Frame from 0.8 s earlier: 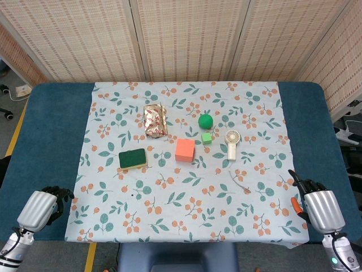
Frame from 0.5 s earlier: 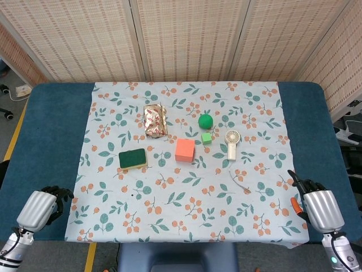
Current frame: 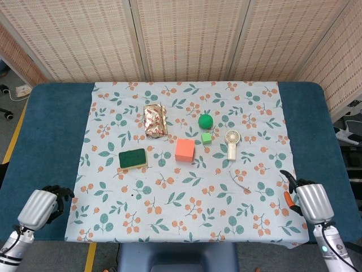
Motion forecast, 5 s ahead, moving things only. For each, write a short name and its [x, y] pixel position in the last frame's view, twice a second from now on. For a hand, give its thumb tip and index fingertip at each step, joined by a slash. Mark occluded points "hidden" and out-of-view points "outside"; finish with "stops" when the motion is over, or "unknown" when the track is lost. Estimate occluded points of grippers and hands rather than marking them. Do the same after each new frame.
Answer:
left robot hand: [49, 223]/[74, 197] [42, 226]/[67, 198] [37, 229]/[62, 200] [41, 228]/[66, 200] stops
right robot hand: [286, 193]/[281, 171] [267, 174]/[261, 157] [250, 166]/[242, 152] [247, 162]/[240, 148] [243, 160]/[237, 146] [239, 159]/[233, 146] [238, 159]/[232, 146] [238, 159]/[232, 145] [239, 158]/[233, 145] [241, 158]/[235, 144] [255, 165]/[248, 152]

